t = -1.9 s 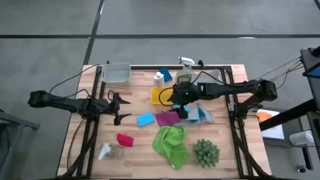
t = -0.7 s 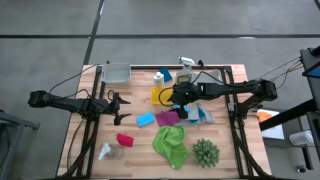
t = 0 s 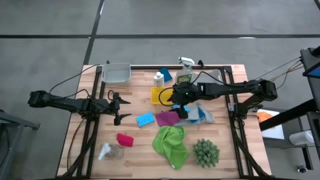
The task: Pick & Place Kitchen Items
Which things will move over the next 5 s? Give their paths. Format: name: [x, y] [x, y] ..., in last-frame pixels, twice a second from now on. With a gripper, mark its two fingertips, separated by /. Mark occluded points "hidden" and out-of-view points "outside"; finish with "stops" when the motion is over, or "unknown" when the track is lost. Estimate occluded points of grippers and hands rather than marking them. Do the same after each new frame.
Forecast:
robot's left gripper: [131, 103]/[132, 114] [131, 103]/[132, 114] [131, 103]/[132, 113] [131, 103]/[133, 113] [132, 98]/[133, 109] [132, 96]/[133, 107] [131, 96]/[132, 108] [131, 95]/[133, 106] stops
robot's right gripper: [169, 111]/[167, 102] [168, 111]/[167, 102] [157, 101]/[156, 92] [157, 98]/[156, 89] [155, 99]/[156, 90] [168, 111]/[168, 103] [169, 109]/[169, 100] [173, 109]/[172, 100] [174, 109]/[175, 100] [179, 113]/[180, 105] [179, 115]/[179, 107]

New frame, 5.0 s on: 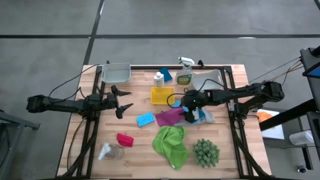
magenta cloth: [170, 118] [170, 118] [170, 118] [168, 116] [164, 114] [161, 114] [167, 109] [180, 98] [192, 88] [190, 87] [182, 93]
robot's right gripper: [179, 115]/[179, 107] [179, 117]/[179, 110] [180, 115]/[180, 113] [180, 115]/[180, 115] [176, 112]/[176, 112] [170, 110]/[170, 110] [178, 109]/[178, 109] [189, 99]/[189, 99] [203, 86]/[203, 86] [197, 89]/[197, 89] [188, 94]/[188, 94]

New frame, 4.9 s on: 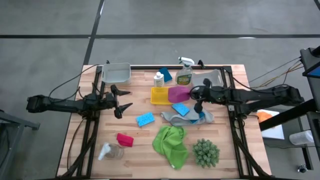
magenta cloth: [179, 94] [191, 87] [200, 81] [205, 79] [203, 81] [202, 81] [201, 82] stops
robot's right gripper: [188, 94]/[188, 94] [199, 89]/[199, 89] [209, 80]/[209, 80] [211, 80]/[211, 80] [207, 80]/[207, 80] [203, 81]/[209, 75] [205, 77]/[212, 70] [191, 88]/[195, 80] [174, 105]/[175, 94] [174, 118]/[174, 107] [172, 122]/[172, 111]

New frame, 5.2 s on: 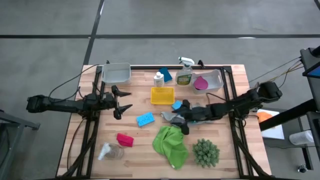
grey cloth: [190, 116] [190, 116] [190, 116] [190, 116] [179, 117] [173, 116] [176, 110] [172, 113] [172, 113] [171, 111] [170, 107]
blue sponge: [181, 108] [181, 108] [181, 108] [181, 108] hidden [170, 109] [168, 105] [159, 114] stops
blue sponge: [197, 115] [197, 115] [197, 115] [197, 115] [190, 115] [179, 116] hidden [174, 116] hidden hidden hidden
robot's right gripper: [171, 123]/[172, 113] [175, 123]/[175, 114] [174, 121]/[174, 116] [173, 118]/[173, 118] [175, 108]/[175, 108] [175, 106]/[175, 106] [180, 98]/[180, 98] [173, 103]/[173, 103] [173, 96]/[173, 96] stops

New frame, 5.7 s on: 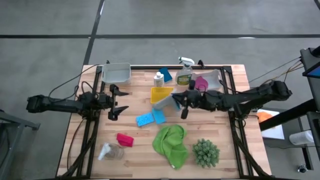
grey cloth: [168, 102] [165, 109] [165, 110] [166, 111] [166, 111] [166, 111] [160, 107] [154, 103] [143, 98] [145, 97] [148, 98]
robot's left gripper: [129, 94]/[129, 106] [144, 97]/[143, 110] [160, 102]/[158, 115] [166, 99]/[165, 110] [161, 95]/[160, 105] [164, 100]/[161, 111] [163, 102]/[163, 104] [149, 94]/[149, 94] [140, 88]/[140, 88] [142, 90]/[142, 90] [146, 92]/[146, 92]
robot's right gripper: [171, 95]/[171, 95] [166, 97]/[166, 97] [165, 99]/[165, 99] [165, 99]/[165, 99] [165, 99]/[165, 99] [165, 100]/[165, 100] [164, 100]/[164, 100] [166, 99]/[166, 99] [166, 103]/[168, 97] [158, 105]/[161, 95] [155, 108]/[157, 98]

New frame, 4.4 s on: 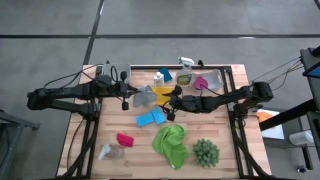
grey cloth: [145, 96] [147, 98] [148, 98] [149, 98] [150, 98] [150, 98] [152, 103] [168, 104] [181, 101] [188, 100] [187, 102]
blue sponge: hidden hidden hidden [169, 106] [170, 109] [176, 111] stops
robot's left gripper: [142, 90]/[142, 90] [145, 91]/[145, 91] [147, 92]/[147, 92] [145, 89]/[145, 89] [144, 88]/[144, 88] [144, 91]/[144, 91] [148, 94]/[148, 94] [166, 97]/[166, 97] [179, 92]/[179, 92] [188, 91]/[188, 91] [187, 97]/[186, 97]
robot's right gripper: [159, 105]/[162, 95] [155, 108]/[157, 98] [157, 103]/[157, 101] [165, 107]/[165, 107] [170, 110]/[170, 110] [176, 110]/[179, 102] [177, 109]/[181, 100] [184, 108]/[189, 100] [191, 108]/[195, 98] [192, 102]/[197, 93] [187, 97]/[189, 93]

